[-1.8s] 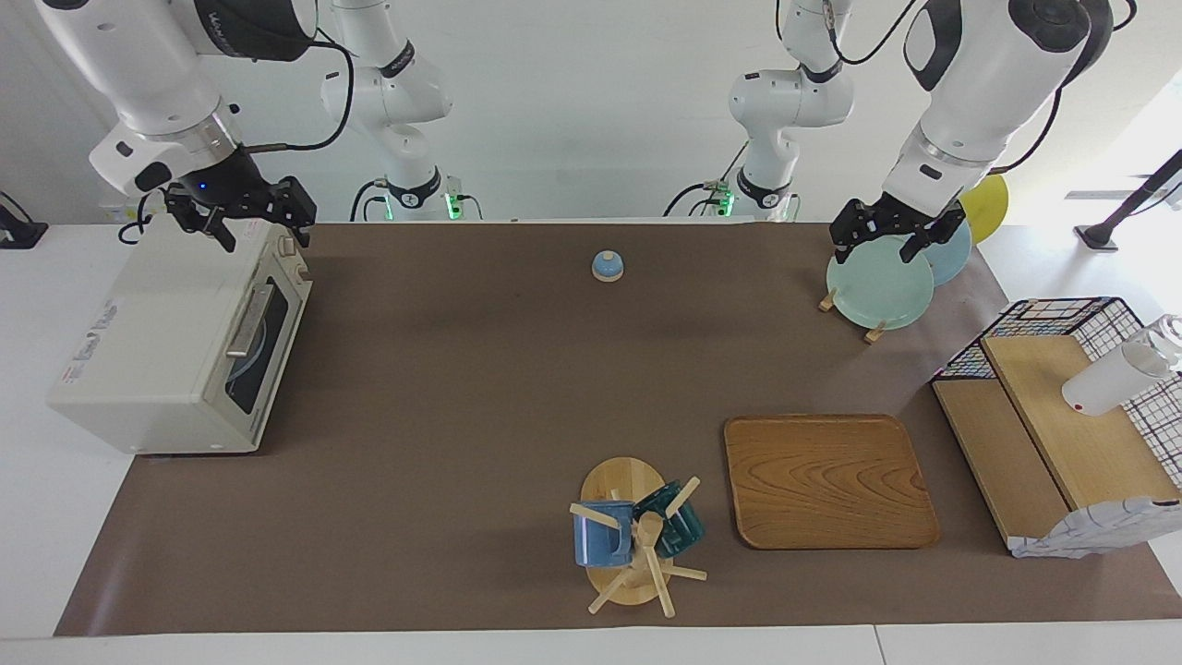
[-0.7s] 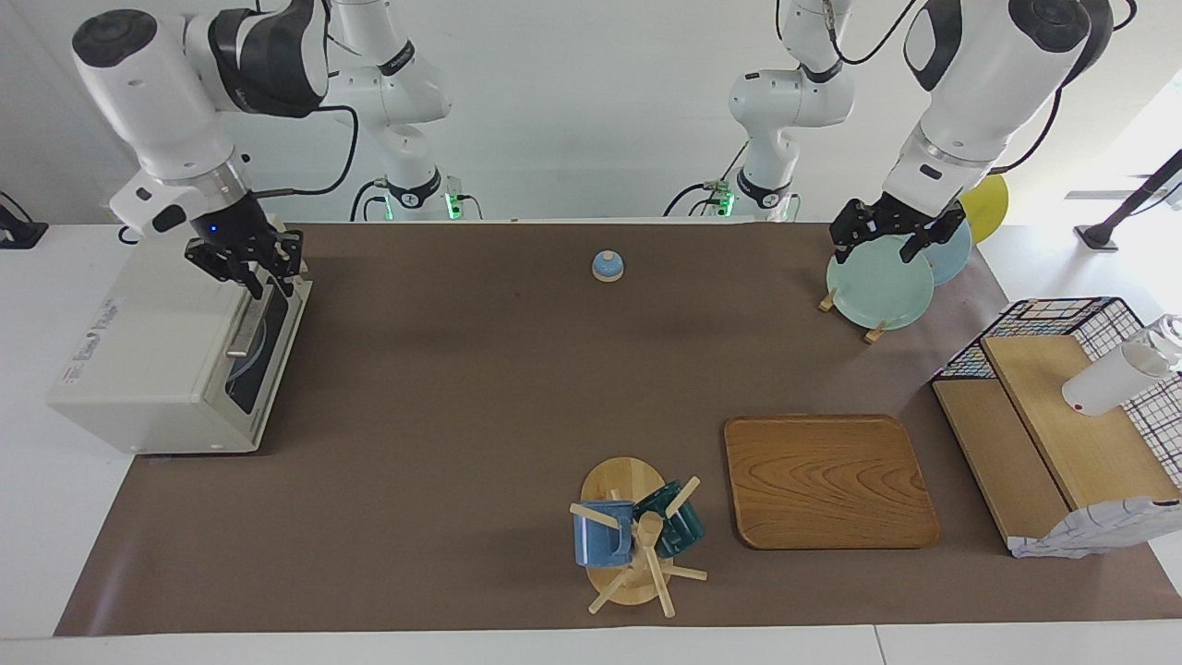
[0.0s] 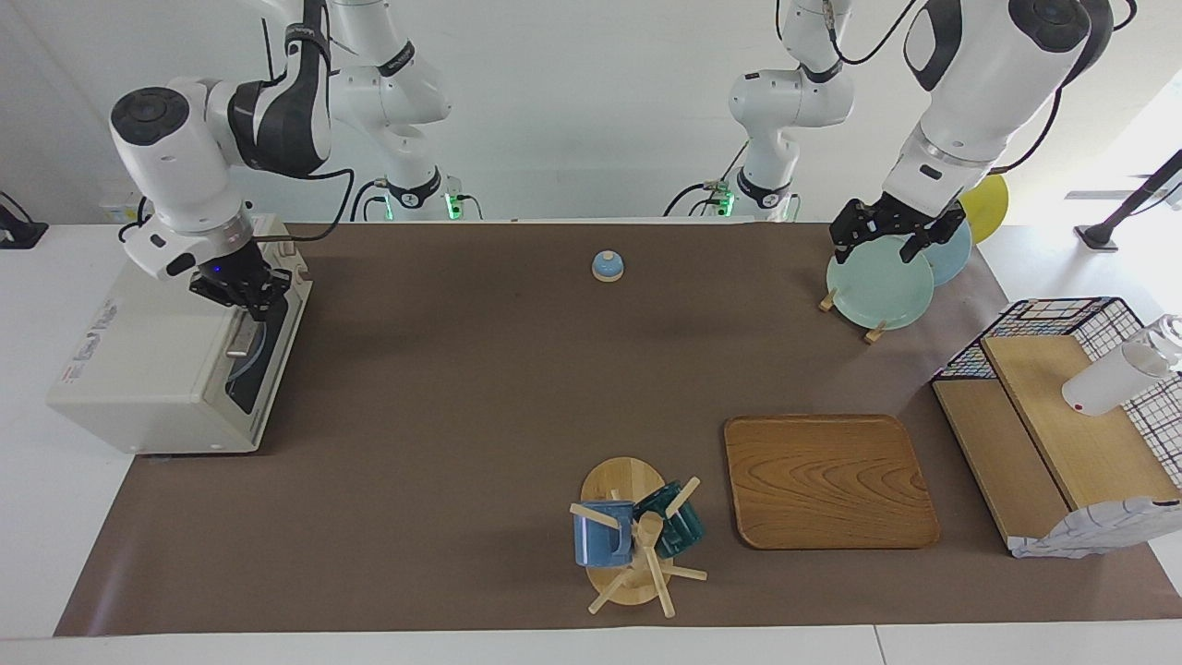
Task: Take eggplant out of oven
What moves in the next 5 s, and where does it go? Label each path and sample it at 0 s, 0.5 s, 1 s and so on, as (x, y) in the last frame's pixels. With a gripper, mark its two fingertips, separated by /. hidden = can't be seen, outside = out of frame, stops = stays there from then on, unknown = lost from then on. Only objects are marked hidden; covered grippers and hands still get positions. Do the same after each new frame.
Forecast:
toaster oven door: (266, 344) (266, 344) (273, 344) (303, 356) (320, 371) stops
light blue plate: (259, 345) (259, 345) (259, 345) (259, 345) (259, 345) (259, 345) (261, 346) (262, 347) (262, 347) (262, 350) (304, 357)
dark purple eggplant: hidden hidden hidden (242, 345) (252, 345) (257, 347) (259, 347) (259, 347) (259, 347) (260, 352) (305, 362)
robot's right gripper: (258, 317)/(259, 317) (250, 320)/(251, 320) (273, 325)/(274, 325) (339, 361)/(339, 361) (369, 388)/(370, 388) (387, 394)/(387, 394) (368, 366)/(390, 365) (320, 345)/(342, 346) (309, 348)/(331, 347) (311, 350)/(327, 350) (344, 350)/(345, 350)

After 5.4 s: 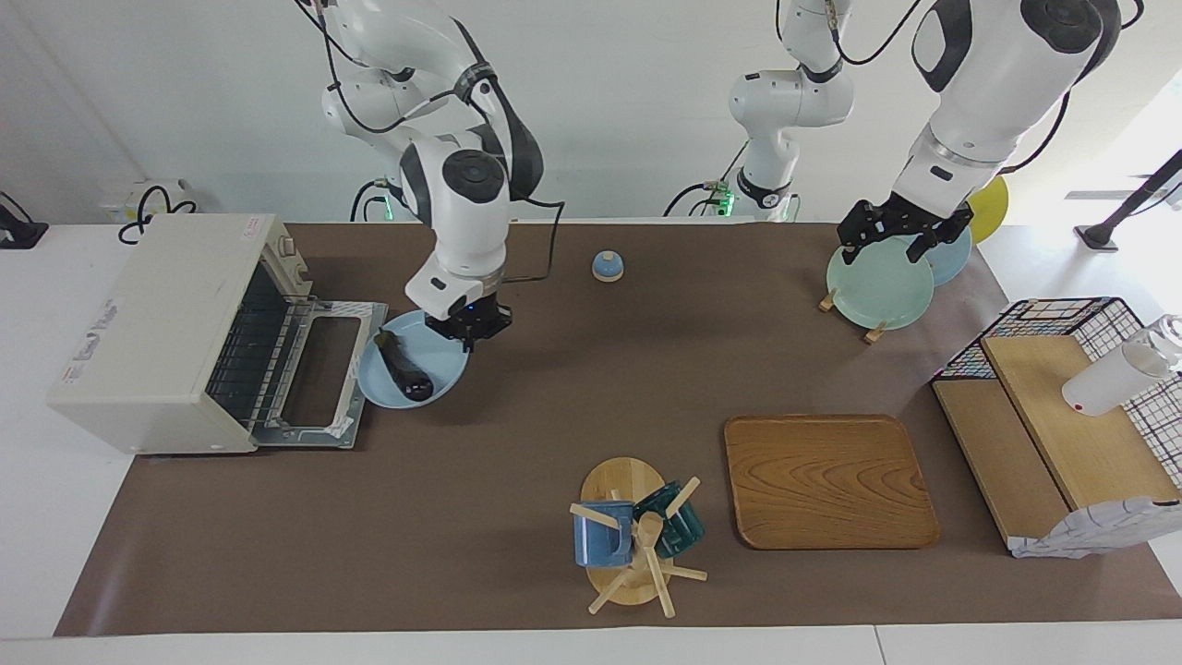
toaster oven door: (321, 373) (321, 373) (321, 373) (321, 373) (321, 373) (321, 373) (321, 373) (321, 373) (312, 363) (280, 345) (268, 344)
light blue plate: (410, 358) (538, 349) (580, 354) (595, 354) stops
dark purple eggplant: (403, 366) (521, 356) (562, 359) (576, 357) stops
robot's left gripper: (851, 259)/(911, 256) (868, 261)/(927, 256) (875, 262)/(933, 257) (876, 265)/(935, 259) (873, 272)/(932, 268) (755, 307)/(811, 303) (618, 348)/(670, 348) (564, 360)/(613, 363) (554, 361)/(602, 366) stops
robot's right gripper: (469, 350)/(471, 350) (603, 348)/(604, 348) (630, 354)/(631, 354) (637, 358)/(648, 359) (560, 354)/(579, 356) (439, 366)/(447, 368) (383, 376)/(392, 377) (373, 375)/(381, 376) (364, 365)/(372, 364) (293, 331)/(304, 330) (264, 311)/(276, 310)

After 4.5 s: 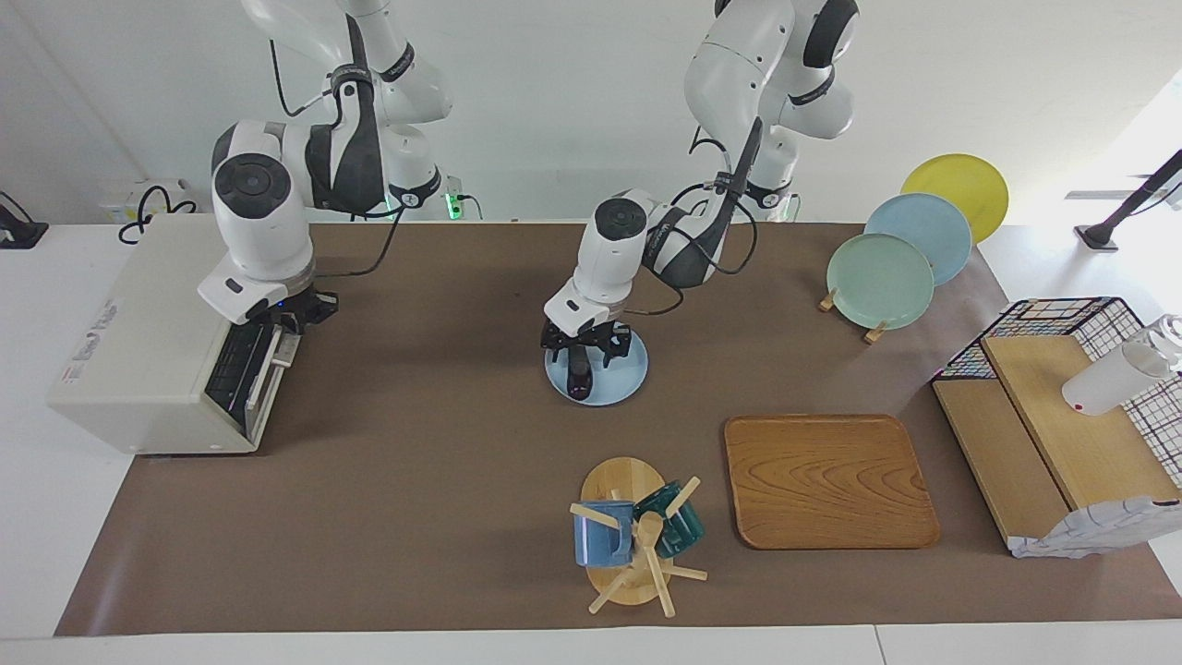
dark purple eggplant: (578, 360) (578, 360) (584, 363) (608, 363) (724, 389) (780, 419) (801, 445) (821, 472) stops
robot's left gripper: (555, 364)/(602, 369) (560, 368)/(600, 371) (567, 371)/(596, 374) (585, 373)/(606, 375) (702, 389)/(725, 388) (813, 450)/(836, 448) (817, 481)/(840, 480) (819, 476)/(861, 475) (873, 405)/(932, 402) (877, 297)/(938, 295) (861, 259)/(921, 257)
robot's right gripper: (289, 330)/(299, 329) (264, 308)/(276, 307) (267, 280)/(284, 279) (249, 274)/(308, 269) (248, 261)/(314, 256) (252, 261)/(318, 256) (243, 248)/(309, 244) stops

